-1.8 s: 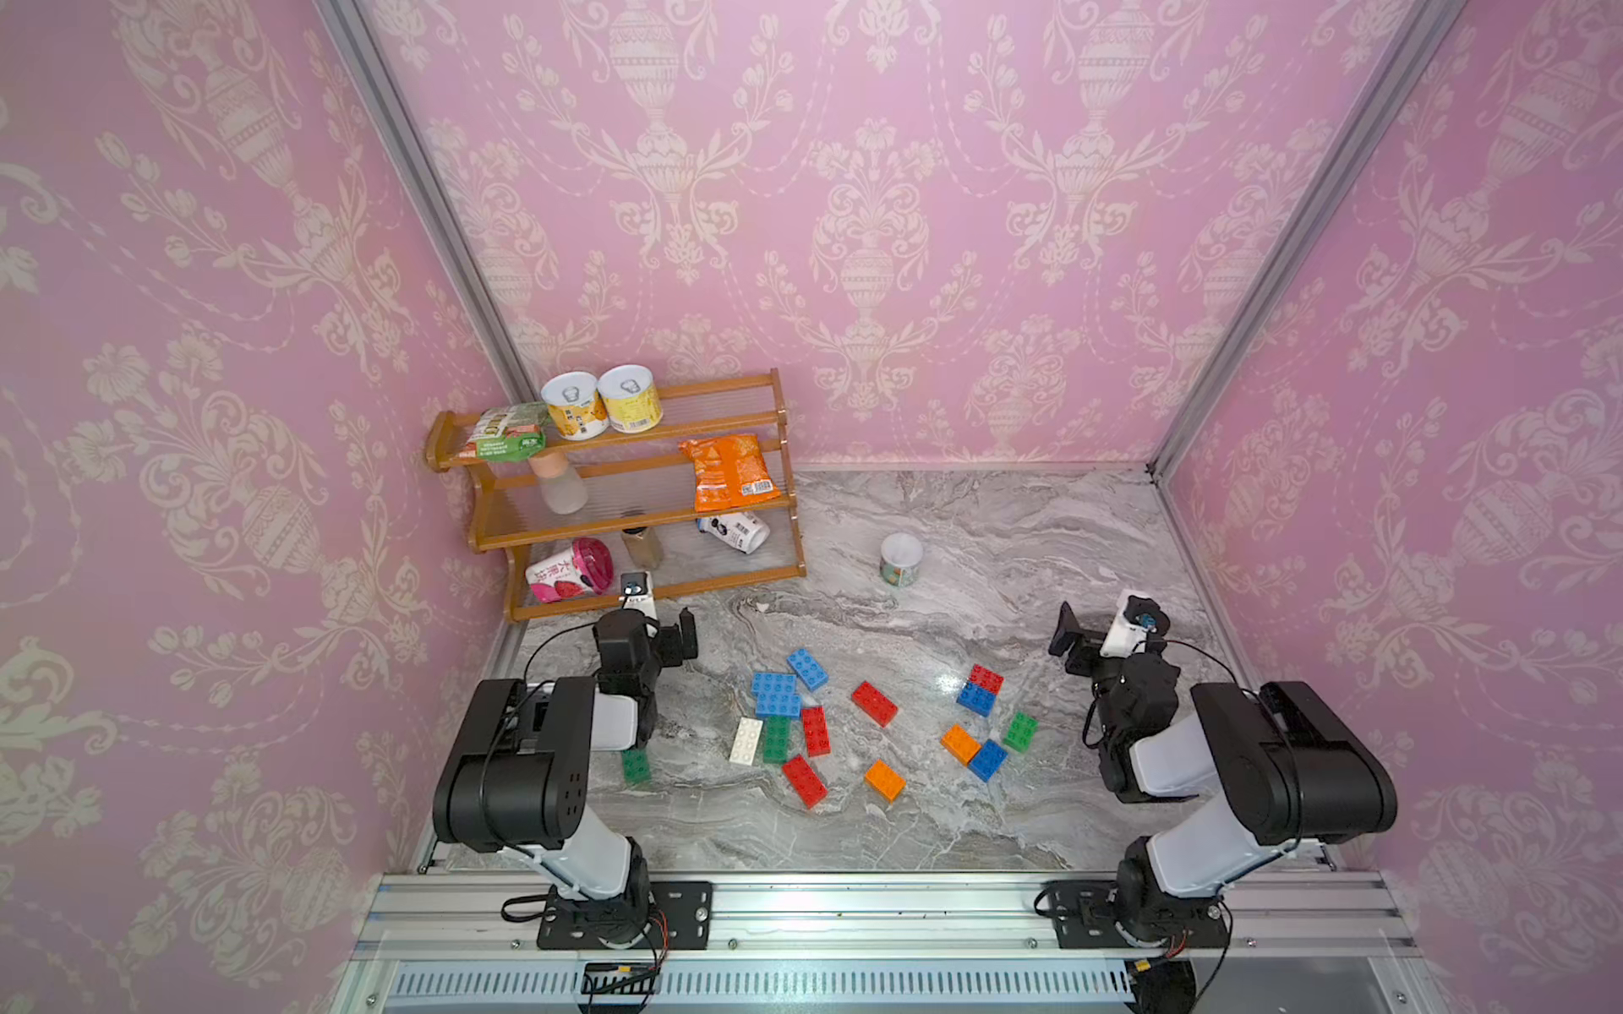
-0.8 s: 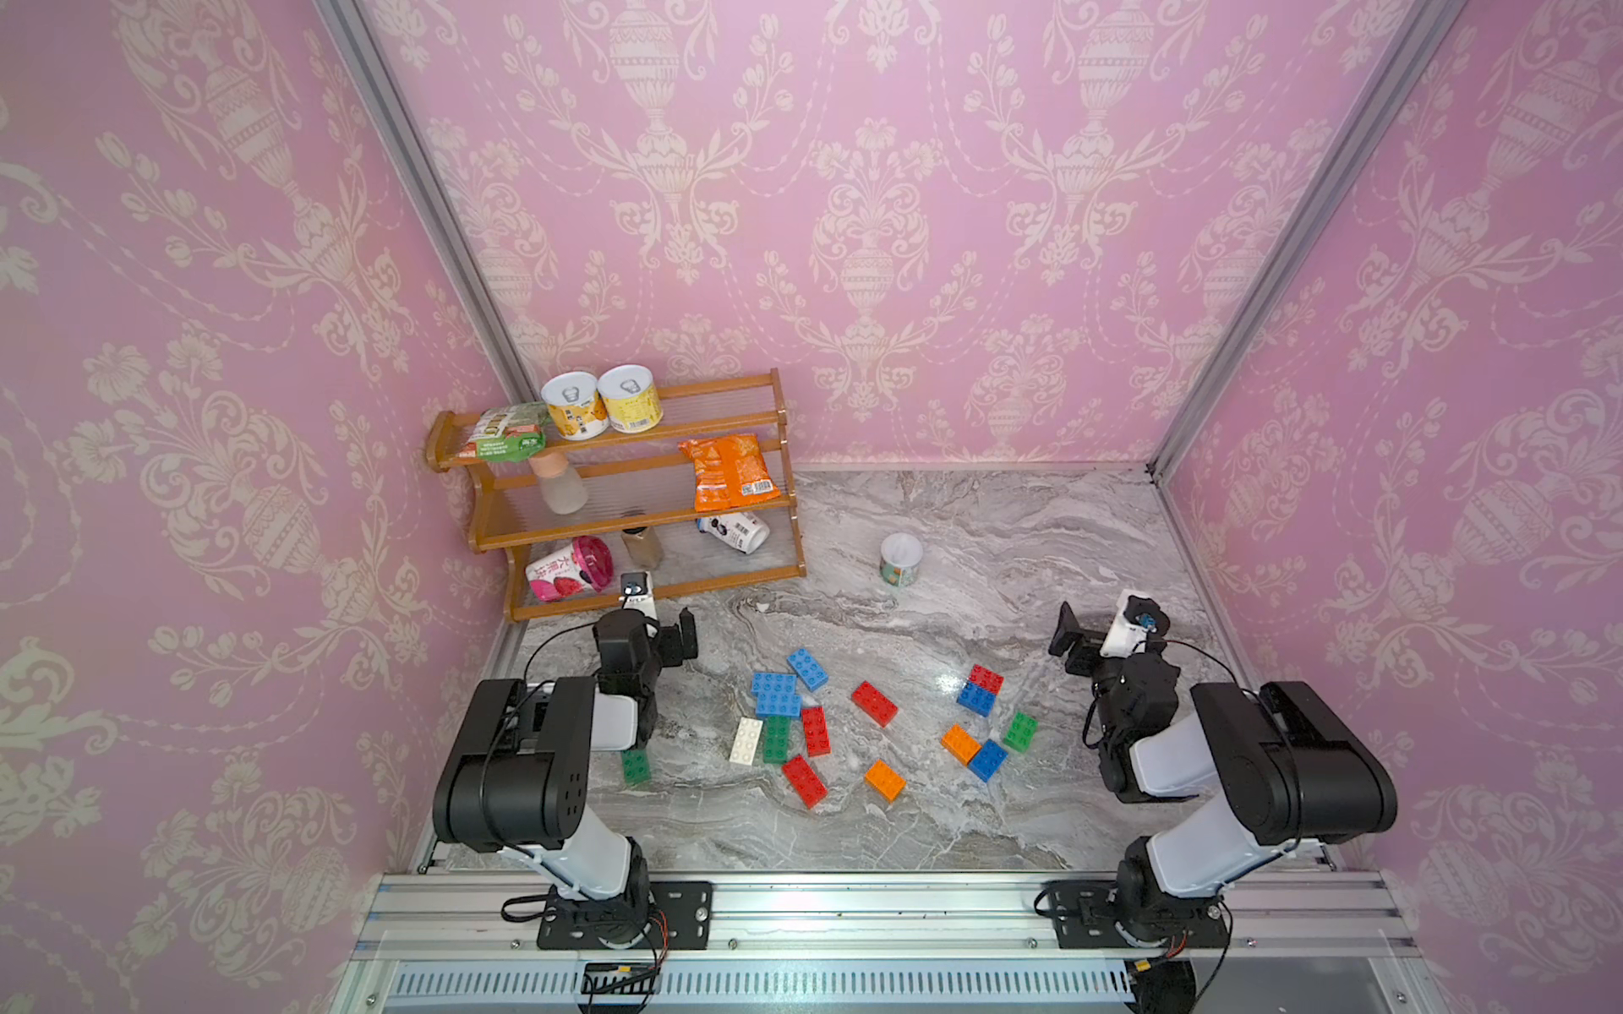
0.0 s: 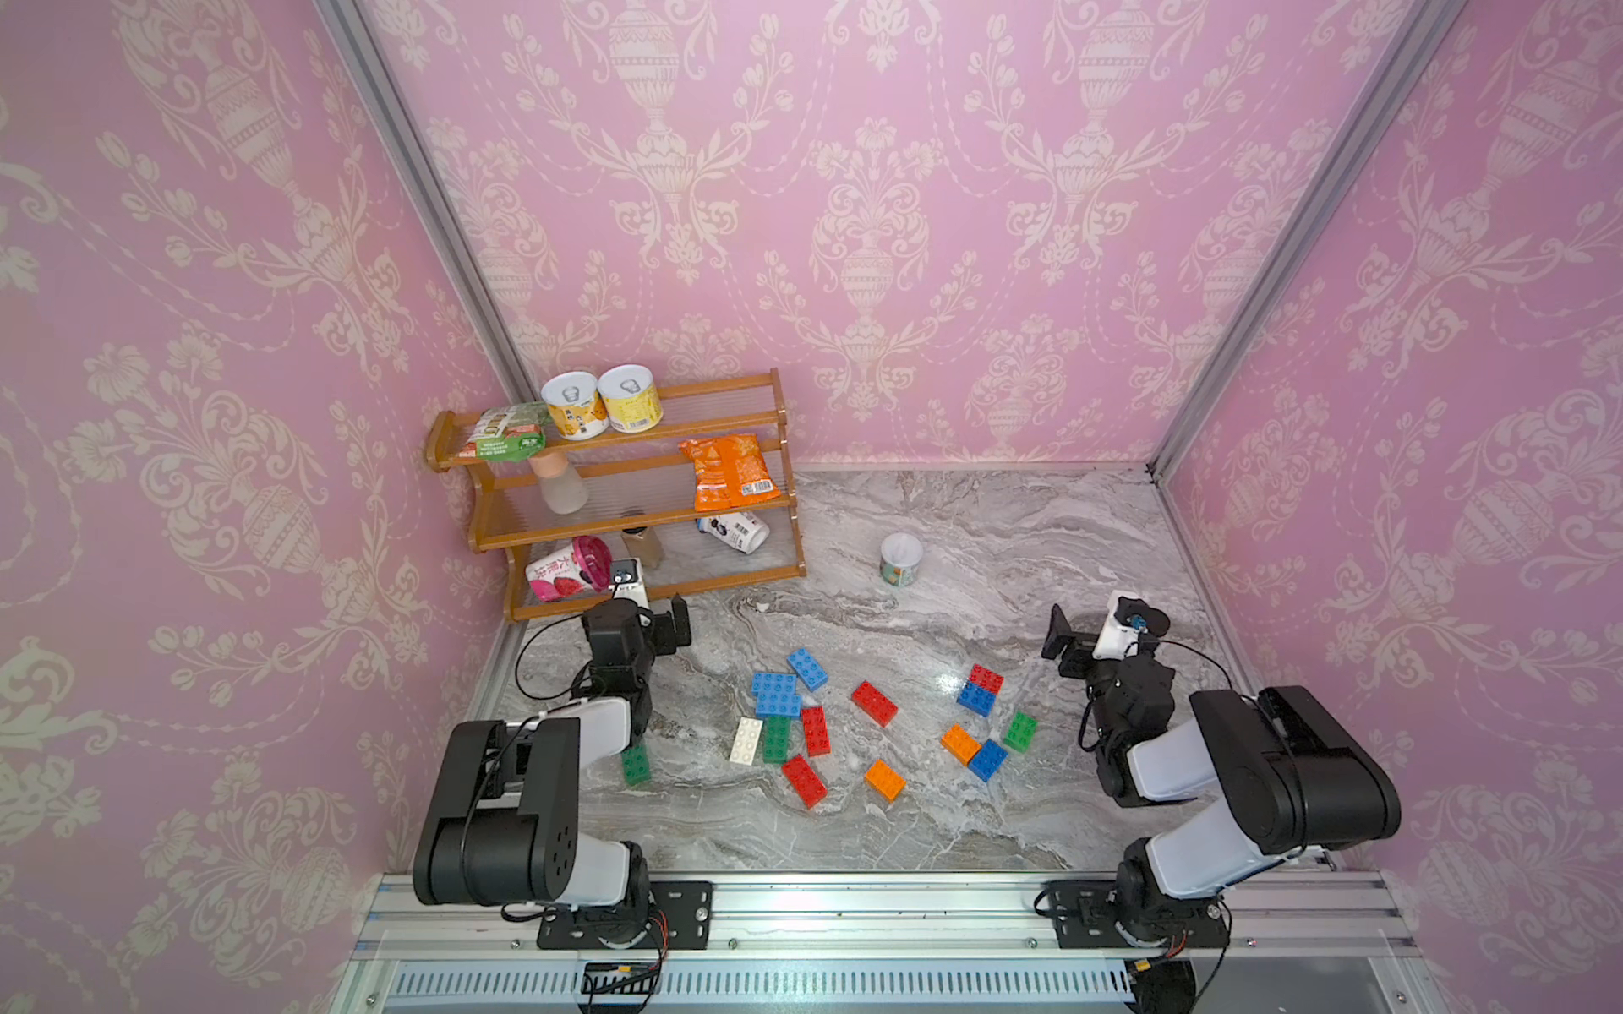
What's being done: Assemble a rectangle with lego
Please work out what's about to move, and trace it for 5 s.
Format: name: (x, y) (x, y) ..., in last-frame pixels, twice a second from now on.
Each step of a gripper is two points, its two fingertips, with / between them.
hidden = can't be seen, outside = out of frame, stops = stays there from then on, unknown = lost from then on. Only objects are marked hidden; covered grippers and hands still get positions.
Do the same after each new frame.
small green lego brick: (1019, 730) (1019, 730) (1019, 730) (1019, 730) (1020, 731) (1026, 719) (1027, 672) (1022, 667) (1022, 667) (1022, 667) hidden
robot's left gripper: (615, 603)/(677, 597) (595, 583)/(661, 570) (650, 589)/(714, 578) stops
robot's right gripper: (1055, 606)/(1118, 614) (1081, 561)/(1153, 576) (1038, 624)/(1113, 635) (1007, 717)/(1073, 726) (1001, 731)/(1040, 736) (1015, 723)/(1037, 725) (1013, 667)/(1033, 668) (1008, 663)/(1044, 663) (985, 656)/(1005, 654) (980, 656)/(991, 655) (997, 700)/(1009, 701)

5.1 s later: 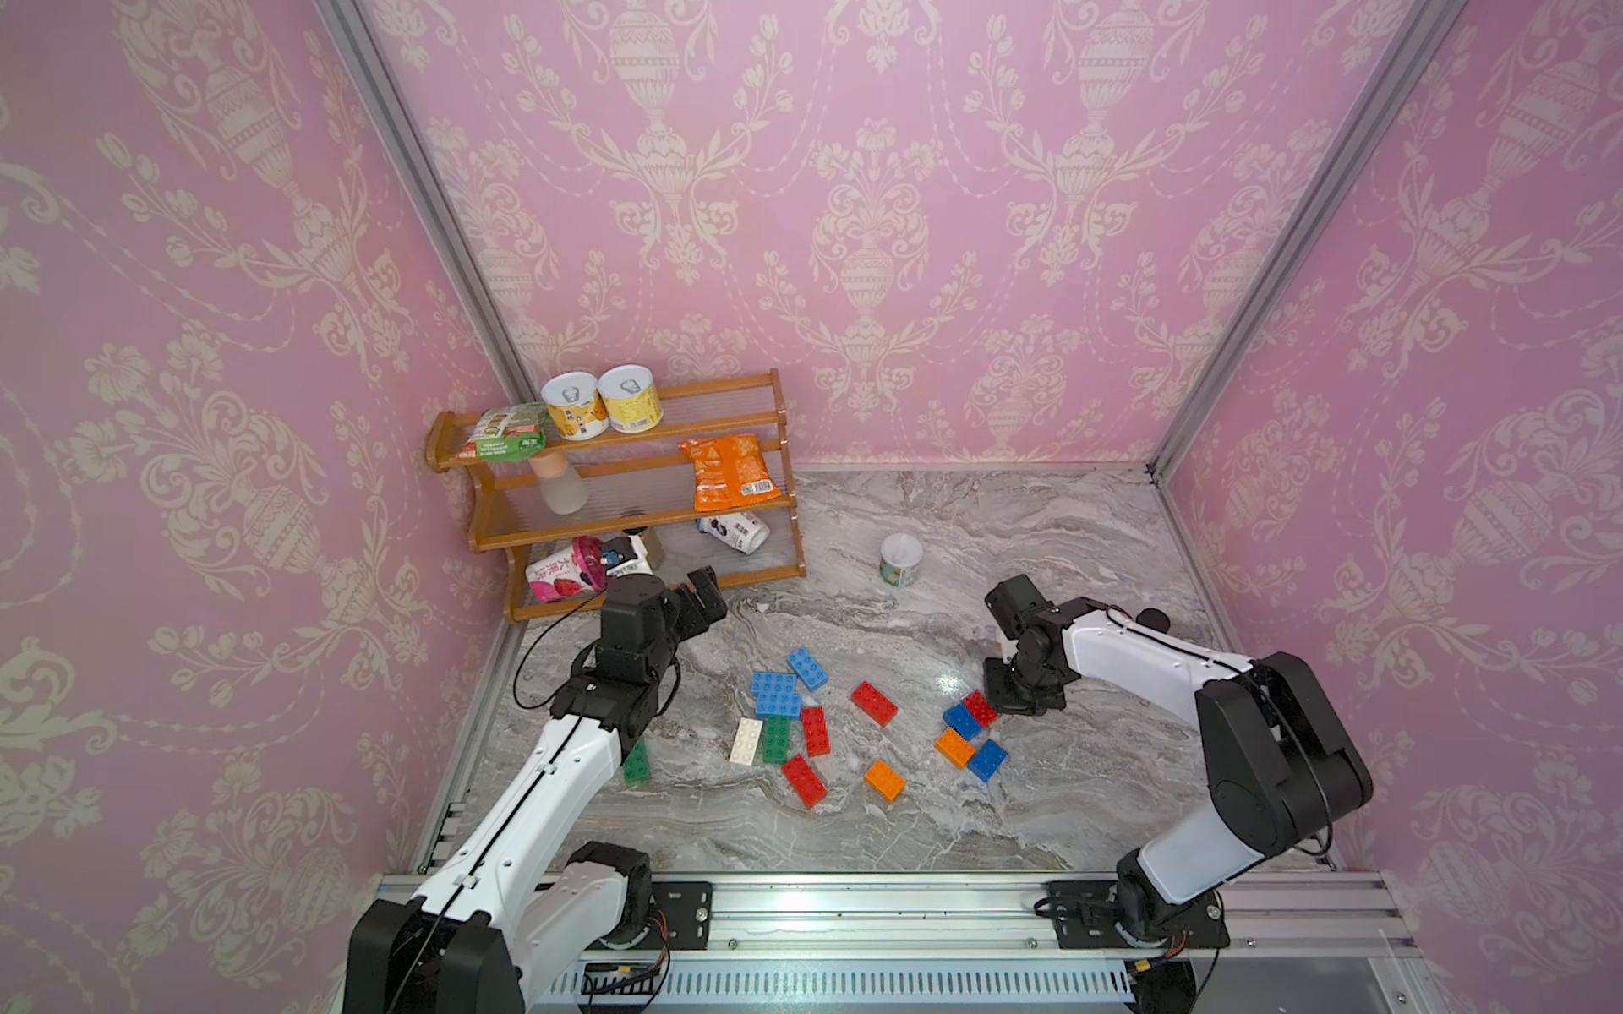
red lego brick: (979, 707) (971, 712) (969, 715) (988, 710) (1007, 706) (1023, 701) stops
robot's right gripper: (996, 709)/(1007, 710) (986, 731)/(1003, 735) (966, 738)/(1000, 744) (948, 720)/(989, 725) (968, 703)/(989, 705) (1010, 706)/(1031, 707) (1012, 693)/(1036, 694) (1006, 684)/(1041, 686) (1005, 673)/(1033, 674) (1007, 672)/(1028, 673) (996, 679)/(1016, 680)

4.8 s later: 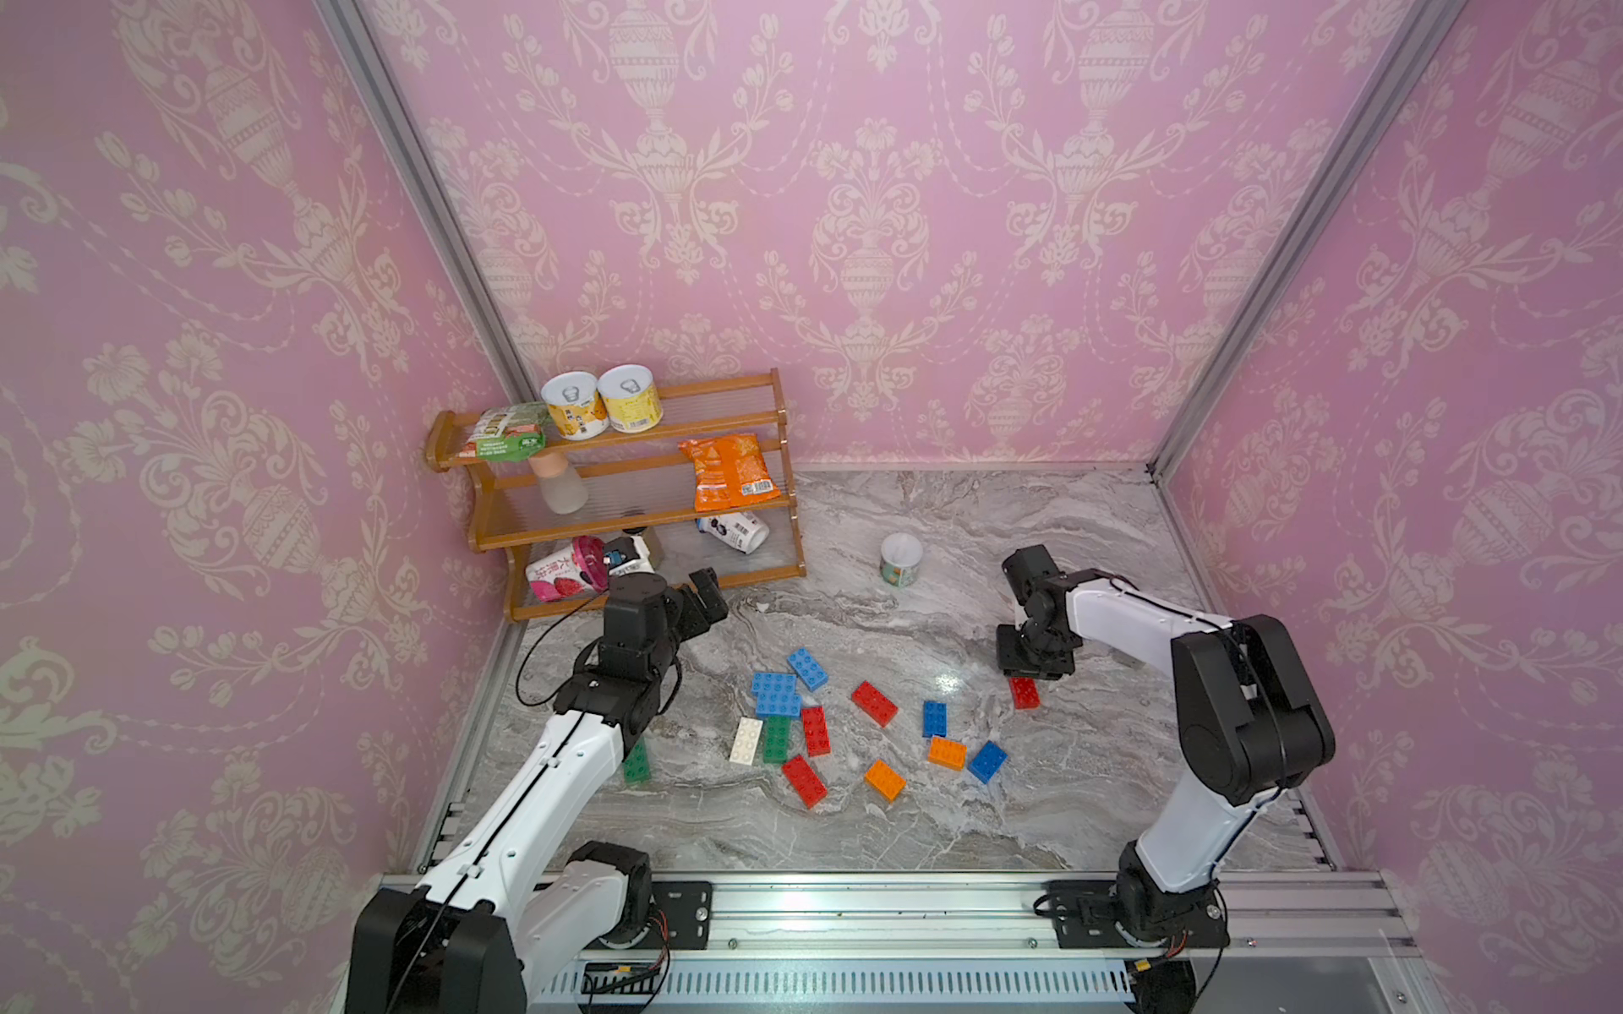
robot's right gripper: (1006, 673)/(1026, 674) (983, 686)/(1003, 687) (974, 691)/(1011, 694) stops

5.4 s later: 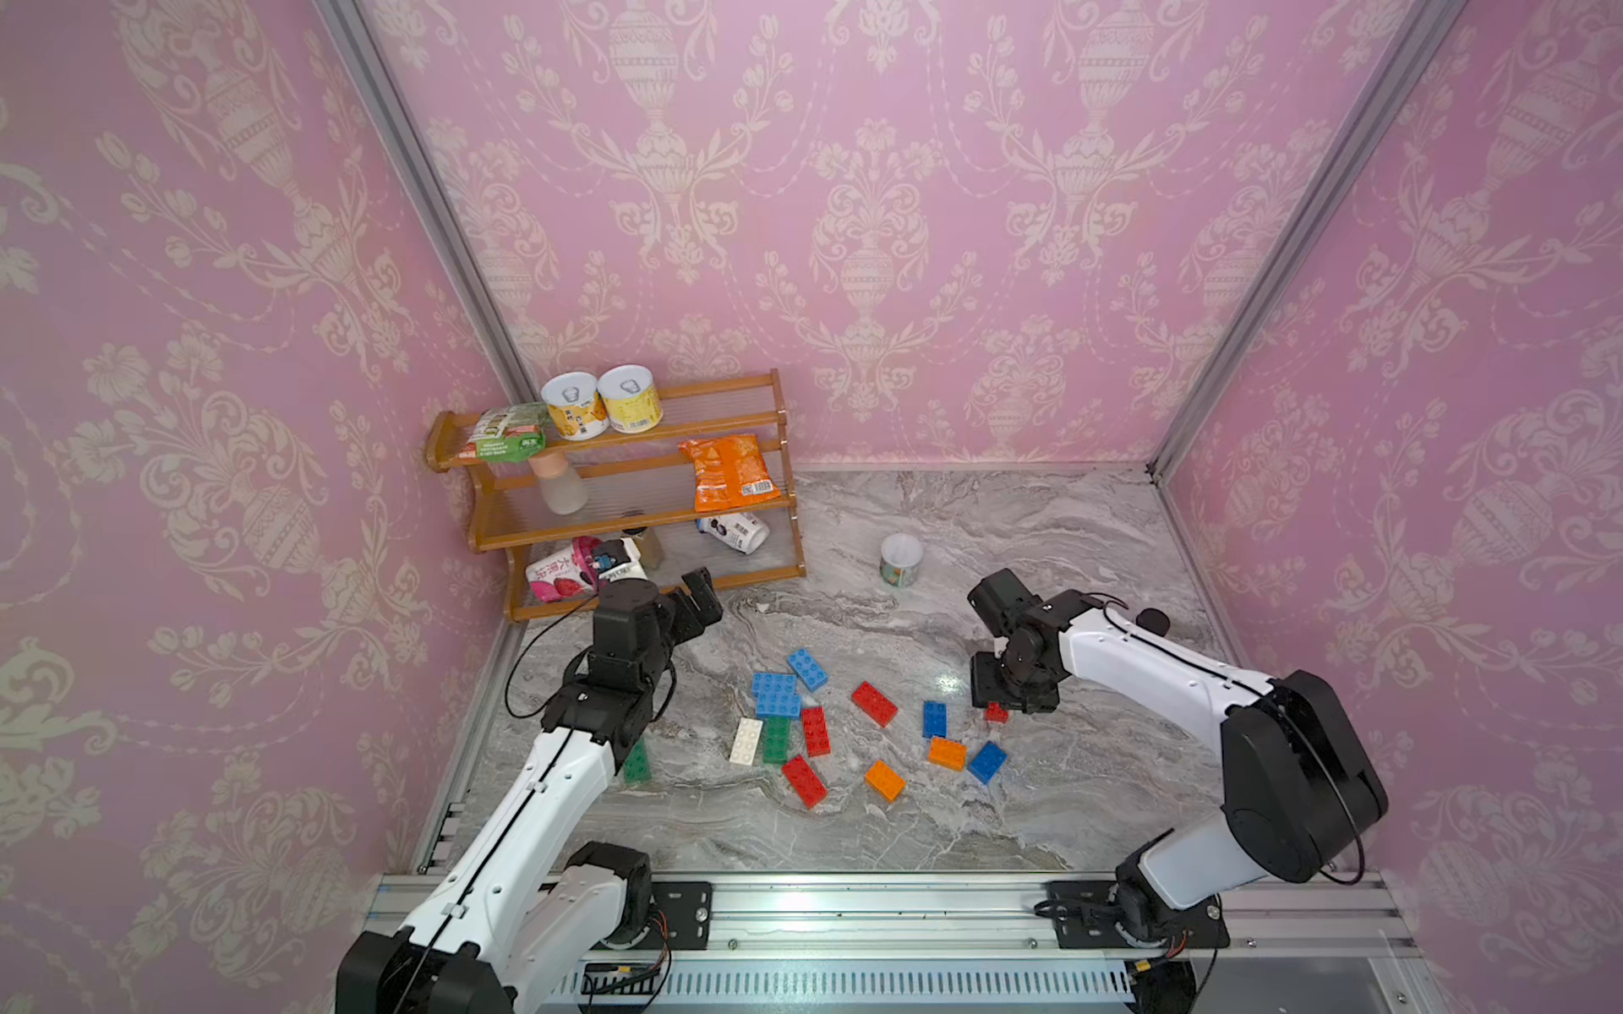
robot's left gripper: (647, 598)/(706, 572) (632, 604)/(692, 574) stops
robot's right gripper: (976, 700)/(1017, 703) (894, 713)/(960, 703) (820, 722)/(881, 712) (814, 730)/(865, 725) (836, 730)/(884, 730) (838, 695)/(890, 695) (838, 684)/(893, 680) (851, 702)/(904, 693) (850, 700)/(898, 694) (855, 696)/(897, 693) (892, 664)/(936, 661)

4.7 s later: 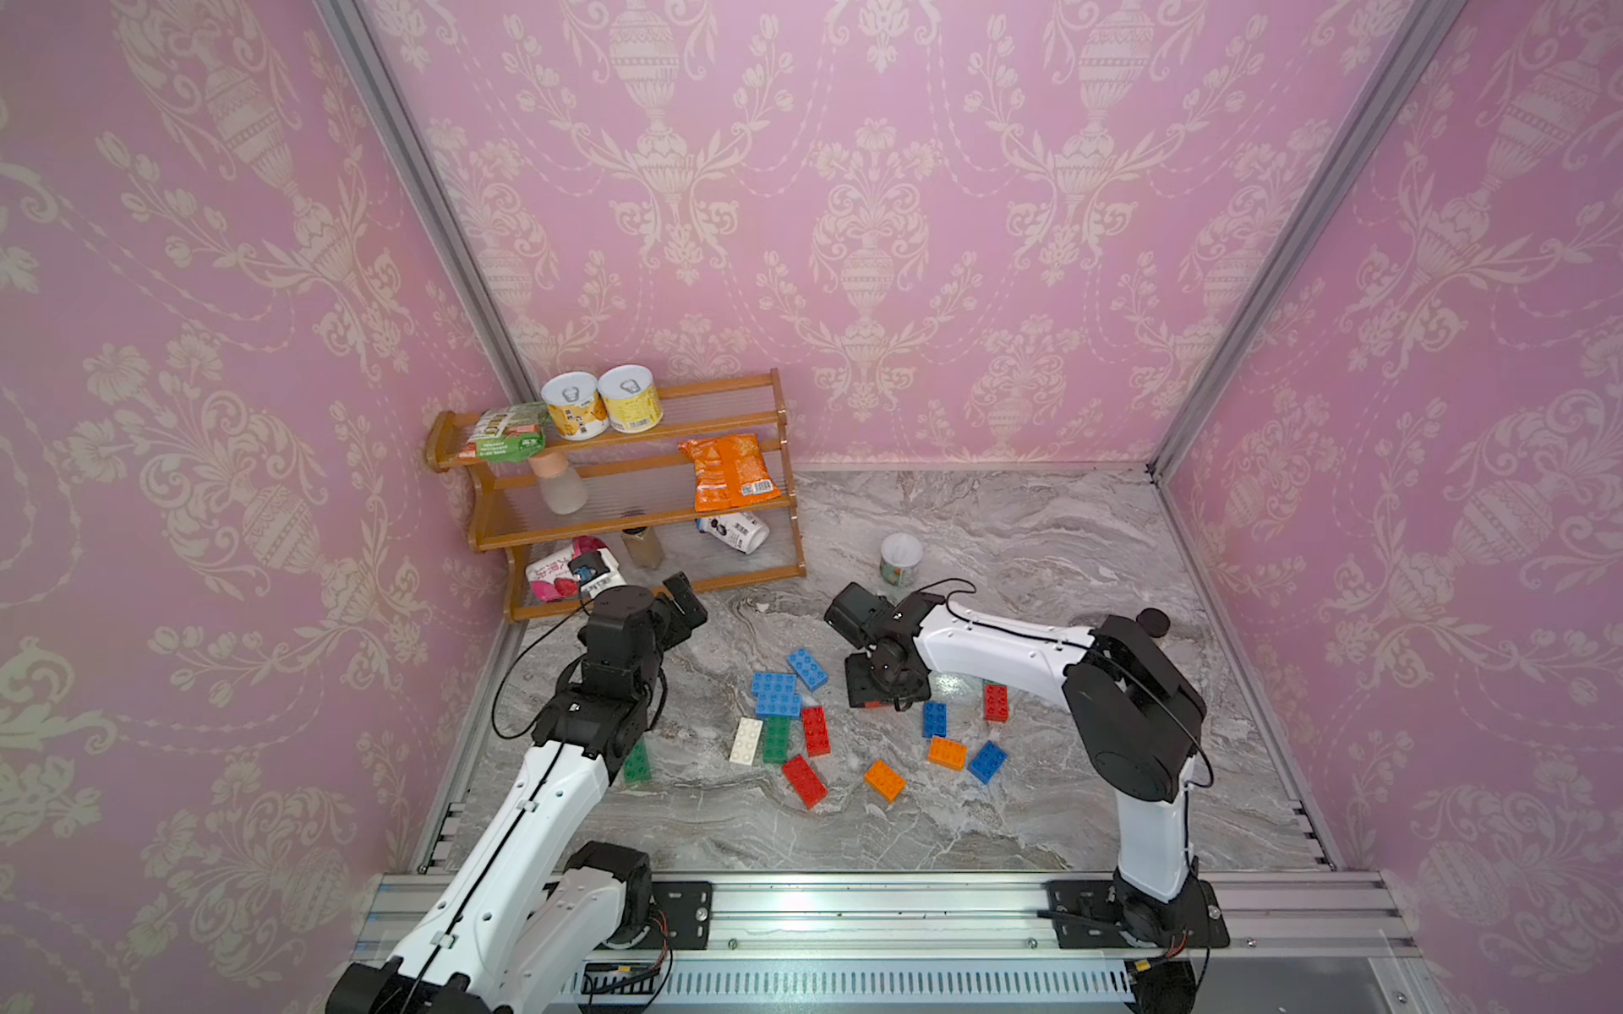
robot's left gripper: (624, 610)/(684, 577) (640, 608)/(698, 577) (671, 606)/(724, 576) (678, 604)/(731, 575) (701, 600)/(755, 576) (740, 594)/(796, 576) stops
robot's right gripper: (858, 695)/(900, 690) (938, 661)/(983, 659) (992, 684)/(1038, 685) stops

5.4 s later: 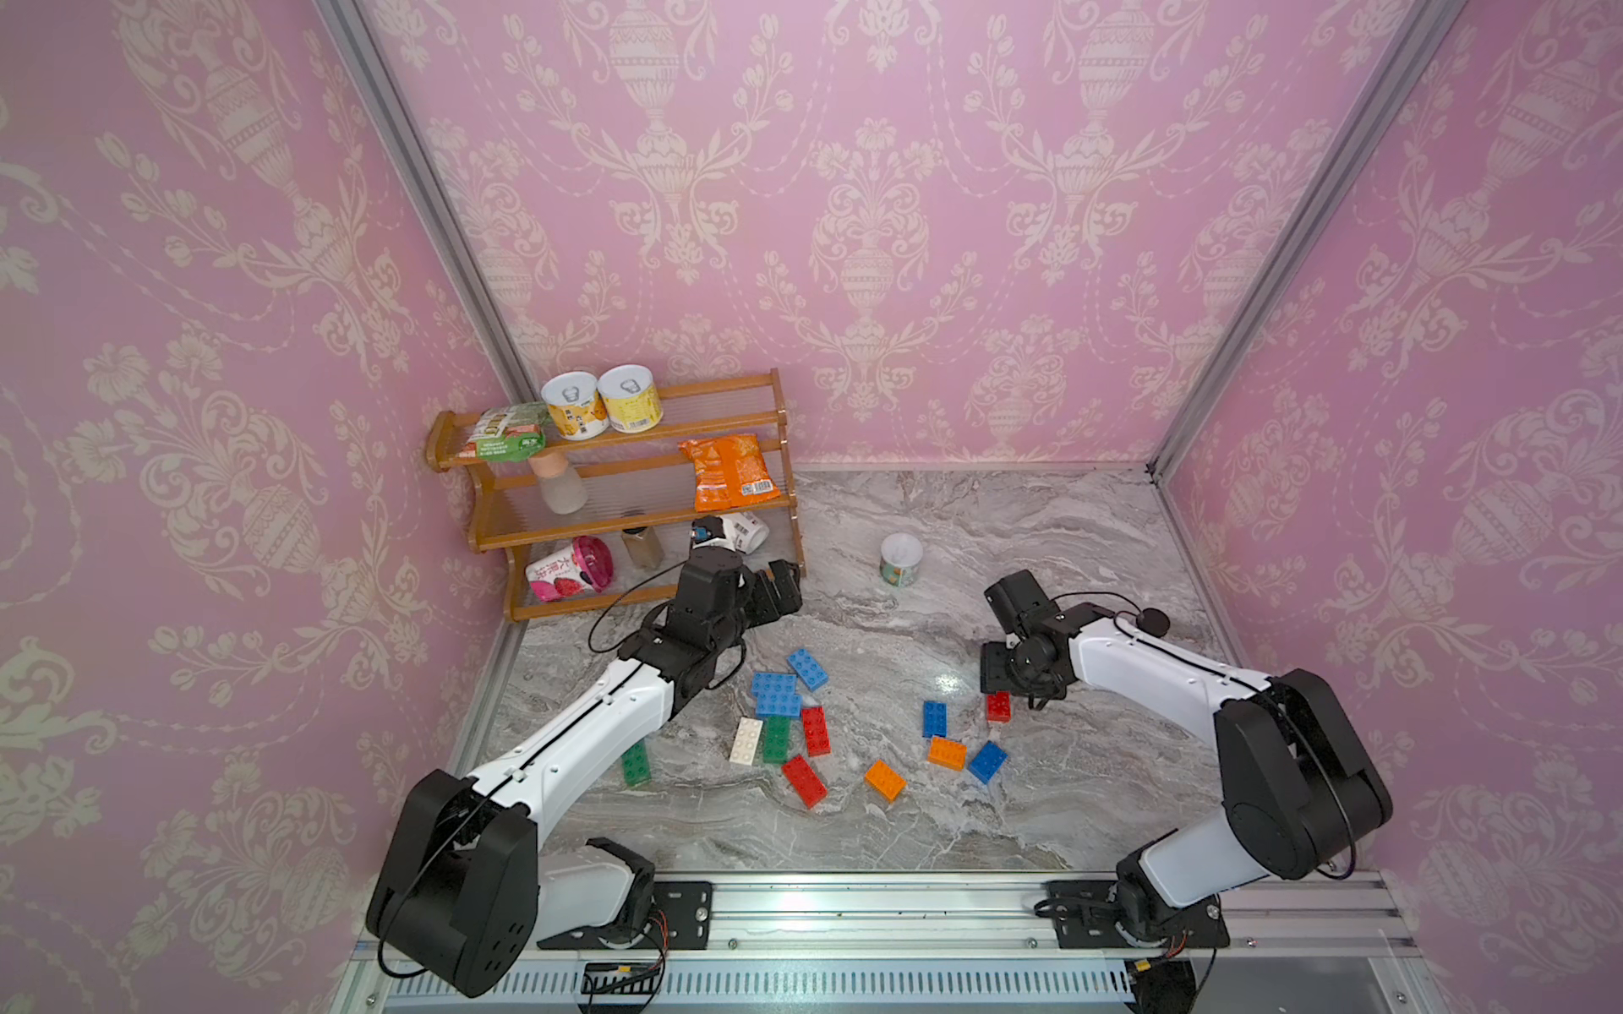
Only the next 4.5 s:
red lego brick: (814, 730) (814, 730) (814, 730) (814, 730) (814, 730) (814, 730) (817, 732) (857, 720) (884, 711) (885, 710)
robot's left gripper: (742, 586)/(798, 569) (742, 586)/(798, 569) (741, 586)/(797, 569) (738, 585)/(795, 568) (713, 587)/(772, 566) (667, 604)/(727, 573) (665, 607)/(725, 575) (676, 606)/(737, 577) (698, 607)/(758, 584) (695, 600)/(755, 577)
robot's right gripper: (987, 680)/(1030, 683) (987, 680)/(1030, 684) (987, 681)/(1029, 684) (983, 689)/(1047, 694) (932, 681)/(997, 678) (821, 722)/(882, 701) (797, 732)/(849, 708) (853, 711)/(893, 700) (876, 690)/(923, 682) (865, 681)/(919, 664)

